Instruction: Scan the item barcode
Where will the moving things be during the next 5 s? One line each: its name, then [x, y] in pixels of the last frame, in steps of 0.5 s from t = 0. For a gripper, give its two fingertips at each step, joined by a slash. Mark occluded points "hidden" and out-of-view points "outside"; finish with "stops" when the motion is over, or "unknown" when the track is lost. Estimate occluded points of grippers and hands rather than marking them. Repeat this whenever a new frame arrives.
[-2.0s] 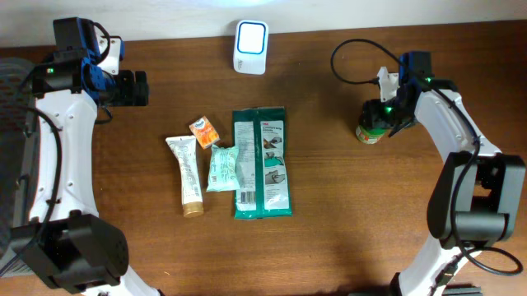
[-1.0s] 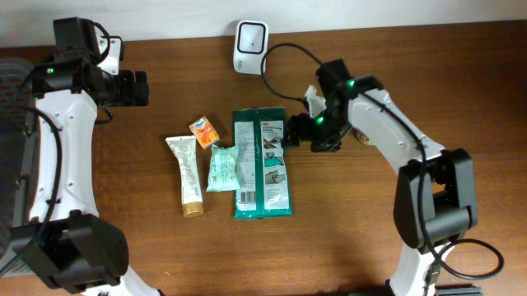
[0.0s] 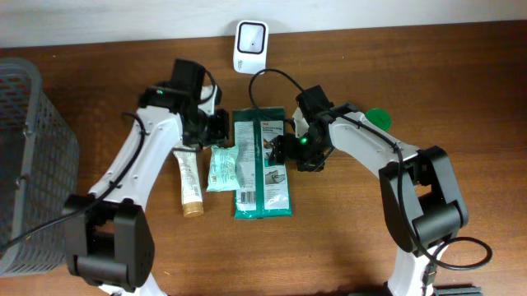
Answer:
large green and white pouch: [261, 163] [261, 163] [261, 163] [263, 163] [265, 163] [270, 157] [275, 150] [283, 135] [293, 96] [280, 61] [254, 24]
mint green wipes packet: [223, 169] [223, 167] [223, 166] [216, 166] [207, 167] [207, 167] [207, 167] [207, 167] [204, 167] stops
white tube with gold cap: [187, 175] [187, 175] [187, 175] [185, 175] [183, 176] [184, 176] [184, 176] [183, 176] [178, 176] [170, 178] [170, 178]
robot's left gripper: [225, 135]/[225, 135] [239, 162]/[239, 162] [242, 154]/[242, 154] [228, 171]/[228, 171] [227, 158]/[227, 158] [239, 166]/[239, 166] [239, 165]/[239, 165] [239, 165]/[246, 162] [217, 159]/[228, 156] [137, 123]/[175, 112] [137, 123]/[175, 112]
robot's right gripper: [270, 164]/[295, 169] [271, 163]/[296, 168] [271, 163]/[296, 168] [271, 163]/[296, 168] [271, 164]/[297, 169] [272, 165]/[296, 172] [251, 157]/[260, 160] [287, 112]/[287, 112] [295, 99]/[295, 99] [276, 86]/[276, 86] [239, 1]/[240, 0]

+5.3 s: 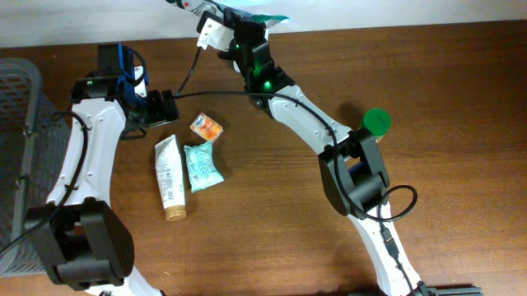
large green and white pouch: [235, 12] [280, 19] [408, 71] [420, 126] [407, 142] [410, 146] stops
small orange packet: [207, 127] [207, 127] [207, 127] [207, 127] [207, 127] [207, 127] [207, 127] [232, 130] [254, 113] [279, 67] [275, 60]
robot's right gripper: [225, 15]/[226, 14] [238, 18]/[238, 18] [397, 62]/[397, 62] [413, 135]/[414, 135] [398, 111]/[429, 116] [236, 100]/[262, 97] [210, 128]/[223, 126] [250, 132]/[250, 132] [264, 105]/[264, 105] [300, 75]/[300, 75] [276, 7]/[276, 7]

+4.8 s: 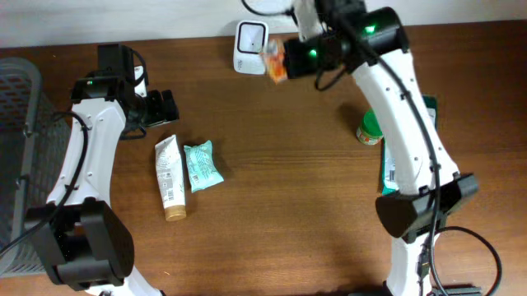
small orange packet: [275, 60] hidden hidden hidden [413, 94] [401, 141] [401, 141] [401, 141] [401, 141] [401, 141] hidden
mint green wipes packet: [203, 166] [203, 166] [203, 166] [203, 166] [203, 166] [203, 166] [203, 166] [203, 166] [202, 164] [219, 156] [254, 144]
robot's left gripper: [137, 123]/[175, 112] [137, 123]/[175, 112] [137, 123]/[175, 112] [137, 123]/[175, 112] [137, 123]/[175, 112] [137, 123]/[175, 112] [137, 123]/[175, 112] [82, 105]/[123, 84] [84, 108]/[125, 87] [85, 108]/[125, 87] [138, 103]/[170, 91]
robot's right gripper: [285, 68]/[286, 68] [258, 15]/[258, 15] [258, 30]/[258, 29] [351, 35]/[351, 35] [409, 118]/[409, 118] [391, 93]/[412, 98] [260, 123]/[282, 119] [196, 128]/[217, 120] [193, 154]/[211, 147] [253, 124]/[253, 124] [272, 119]/[292, 115]

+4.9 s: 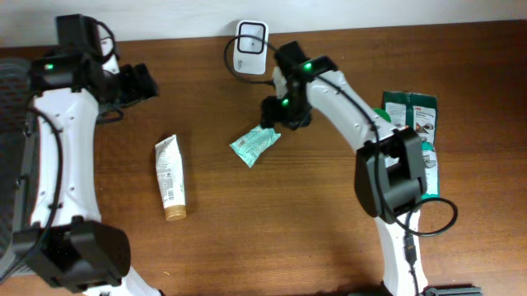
mint green wipes packet: [254, 144] [253, 142] [251, 140] [252, 140] [252, 140] [252, 141] [251, 142] [257, 142] [267, 126] [277, 99] [270, 60]
robot's left gripper: [115, 103]/[153, 87] [179, 106]/[205, 97] [214, 110]/[216, 110] [235, 113]/[235, 113] [239, 135]/[239, 135] [238, 141]/[238, 141] [239, 141]/[239, 141] [240, 141]/[240, 141] [189, 99]/[189, 99] [128, 107]/[168, 103] [128, 107]/[168, 104]
robot's right gripper: [262, 127]/[284, 126] [260, 132]/[267, 130] [256, 131]/[268, 135] [288, 103]/[302, 107] [290, 108]/[305, 112] [291, 109]/[306, 113] [247, 138]/[268, 138] [258, 130]/[258, 130] [289, 98]/[289, 98] [298, 96]/[299, 96] outside

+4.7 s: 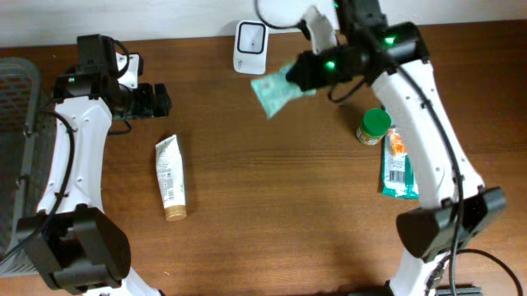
mint green wipes packet: [282, 89] [262, 40] [273, 32] [331, 82] [359, 134] [373, 166] stops
white tube with gold cap: [170, 178] [170, 178] [170, 178] [170, 178] [170, 178] [170, 178] [174, 177] [192, 173] [206, 168] [219, 165] [211, 168]
robot's left gripper: [128, 107]/[168, 104] [128, 107]/[168, 103] [128, 108]/[168, 104] [128, 107]/[168, 104] [128, 107]/[168, 104] [128, 107]/[168, 104] [144, 119]/[154, 118] [171, 192]/[171, 192] [197, 177]/[197, 177] [203, 163]/[203, 163] [210, 152]/[210, 152]
robot's right gripper: [289, 75]/[290, 75] outside [248, 13]/[248, 13] [320, 54]/[321, 54] [393, 136]/[394, 136] [344, 114]/[367, 118] [282, 115]/[311, 115] stops

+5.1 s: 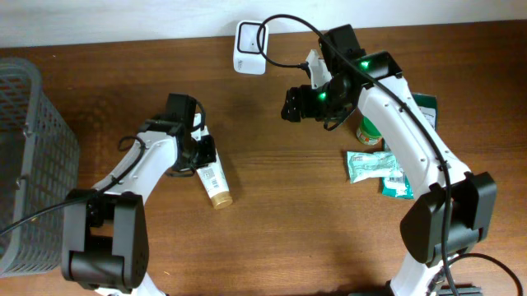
white tube with gold cap: [210, 169] [208, 170] [209, 170] [222, 170] [218, 170] [218, 170] [221, 167] [229, 154] [225, 152] [221, 150] [238, 134]
robot's left gripper: [208, 159]/[208, 159] [180, 154]/[180, 154] [196, 170]/[196, 170] [196, 171]/[196, 171] [201, 162]/[201, 162] [133, 95]/[135, 95] [103, 105]/[143, 91] [103, 105]/[143, 91] [107, 105]/[147, 91] [121, 112]/[159, 98] [123, 113]/[160, 100]
robot's right gripper: [284, 115]/[312, 116] [263, 117]/[294, 114] [222, 145]/[244, 142] [212, 156]/[232, 152] [218, 154]/[235, 151] [222, 156]/[222, 156] [210, 199]/[210, 199] [262, 137]/[263, 137] [228, 132]/[234, 130] [219, 157]/[231, 159] [248, 160]/[249, 160]

